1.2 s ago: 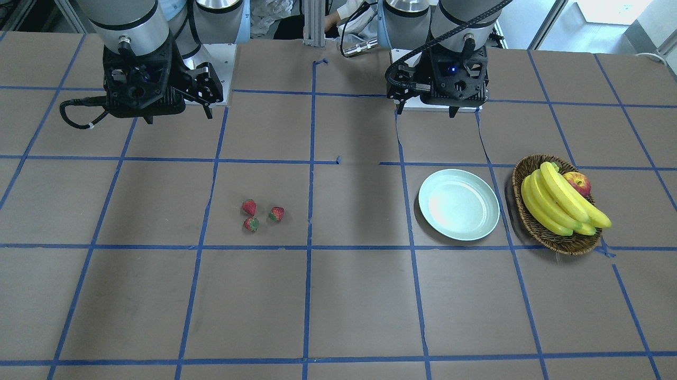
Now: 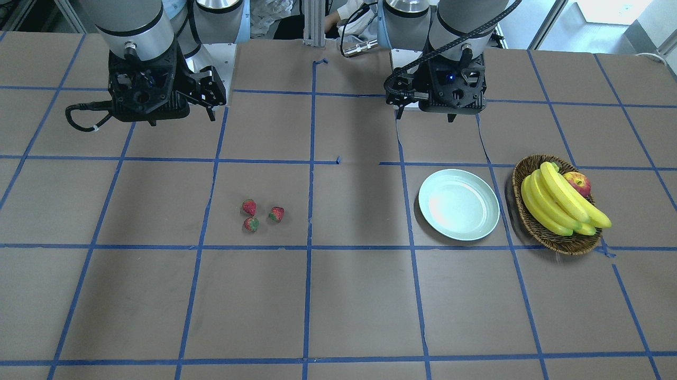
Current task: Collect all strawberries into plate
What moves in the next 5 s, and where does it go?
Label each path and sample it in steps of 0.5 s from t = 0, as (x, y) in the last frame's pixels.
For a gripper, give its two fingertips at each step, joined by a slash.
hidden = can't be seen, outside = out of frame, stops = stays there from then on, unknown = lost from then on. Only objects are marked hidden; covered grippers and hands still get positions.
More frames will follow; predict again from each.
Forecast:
robot's right gripper: (212, 118)/(157, 122) (211, 118)/(157, 122) (210, 118)/(155, 122) (211, 118)/(157, 123) (213, 124)/(160, 128) (219, 135)/(168, 139) (239, 167)/(192, 174) (254, 193)/(213, 201) (264, 206)/(226, 215) (262, 214)/(230, 221) (263, 218)/(233, 225)

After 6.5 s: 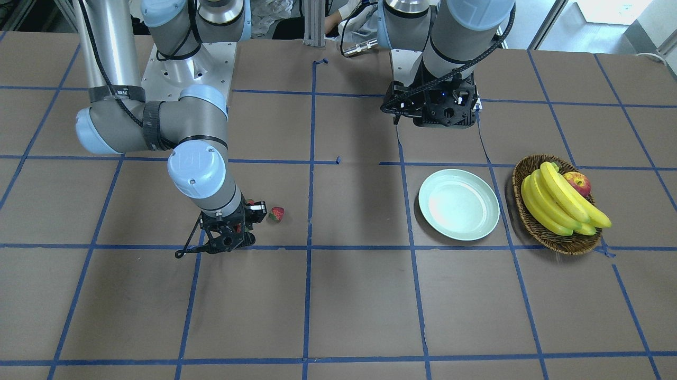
robot's right gripper: (250, 227)/(236, 230) (262, 225)/(247, 228) (305, 215)/(291, 219) (335, 212)/(322, 216) (345, 210)/(332, 214) (350, 207)/(325, 215) (336, 198)/(298, 208) (281, 200)/(242, 211) (268, 190)/(233, 206) (264, 193)/(231, 208) (264, 199)/(233, 213)

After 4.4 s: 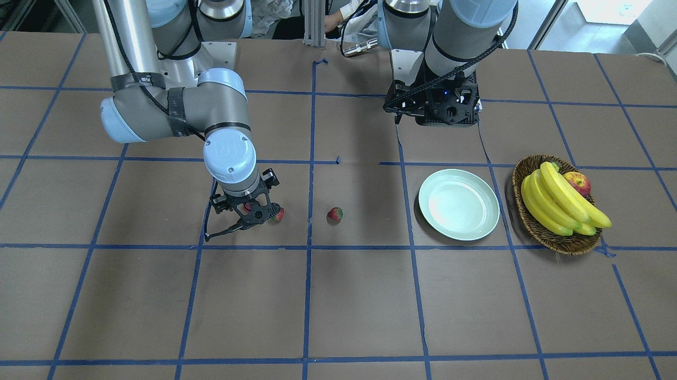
red strawberry: (249, 207) hidden hidden hidden hidden hidden hidden (327, 196) stops
robot's right gripper: (264, 192)/(231, 207) (264, 197)/(232, 212) (257, 205)/(239, 213) (251, 211)/(239, 216) (266, 217)/(253, 221) (313, 206)/(300, 209) (328, 194)/(316, 197) (331, 193)/(320, 197) (332, 193)/(319, 197) (341, 188)/(311, 197) (310, 186)/(274, 198)

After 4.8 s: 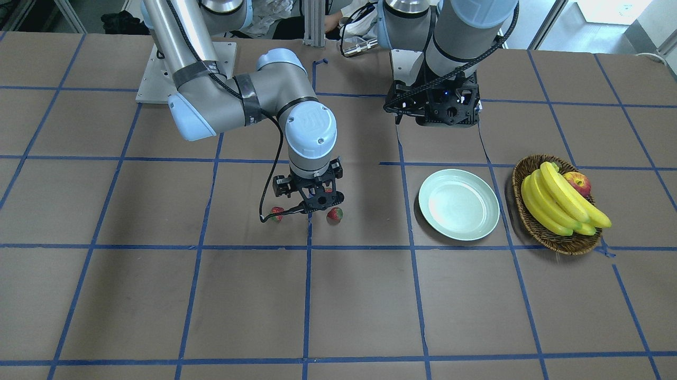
robot's right gripper: (325, 185)/(289, 195) (288, 192)/(251, 205) (286, 195)/(248, 198) (291, 202)/(255, 204) (287, 207)/(260, 209) (275, 210)/(271, 210) (274, 214)/(274, 214) (285, 208)/(263, 209) (295, 215)/(258, 219) (292, 214)/(258, 217) (289, 215)/(261, 218)

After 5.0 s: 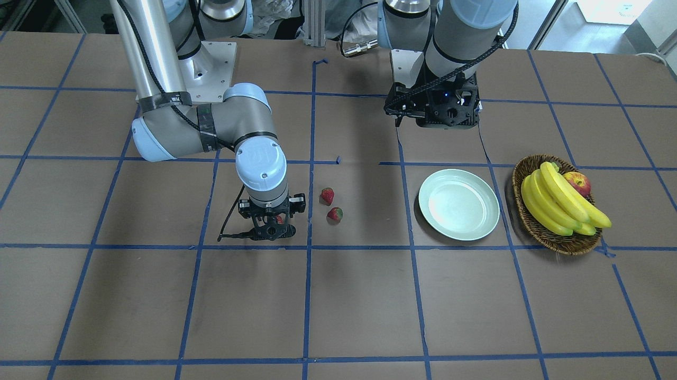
red strawberry: (279, 218) hidden hidden hidden hidden hidden hidden hidden hidden (362, 198) (362, 198)
robot's left gripper: (443, 125)/(399, 123) (444, 125)/(399, 123) (450, 125)/(405, 123) (469, 124)/(423, 123) (486, 121)/(439, 123) (485, 122)/(438, 123) (483, 122)/(436, 123) (483, 122)/(436, 123) (481, 124)/(434, 125) (476, 129)/(430, 132) (444, 146)/(400, 150)
robot's right gripper: (289, 215)/(260, 218) (281, 218)/(267, 220) (281, 221)/(268, 223) (291, 215)/(277, 216) (324, 196)/(311, 198) (348, 194)/(336, 197) (355, 195)/(343, 198) (364, 193)/(337, 199) (354, 183)/(316, 192) (270, 171)/(226, 178) (204, 170)/(153, 171)

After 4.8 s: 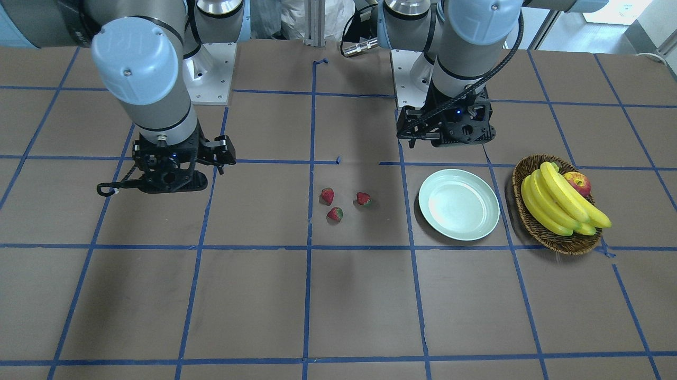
red strawberry: (362, 198) (362, 198) (362, 198) (362, 198) hidden hidden hidden hidden hidden hidden (452, 214)
robot's left gripper: (457, 140)/(412, 144) (419, 161)/(376, 162) (395, 182)/(356, 183) (390, 184)/(353, 188) (386, 193)/(351, 200) (381, 194)/(348, 204) (377, 192)/(347, 203) (374, 191)/(350, 200) (368, 197)/(356, 200) (382, 202)/(369, 205) (440, 209)/(427, 210)
robot's right gripper: (220, 170)/(170, 173) (187, 163)/(134, 164) (186, 160)/(132, 161) (188, 156)/(134, 157) (192, 157)/(138, 158) (193, 159)/(141, 160) (195, 161)/(144, 162) stops

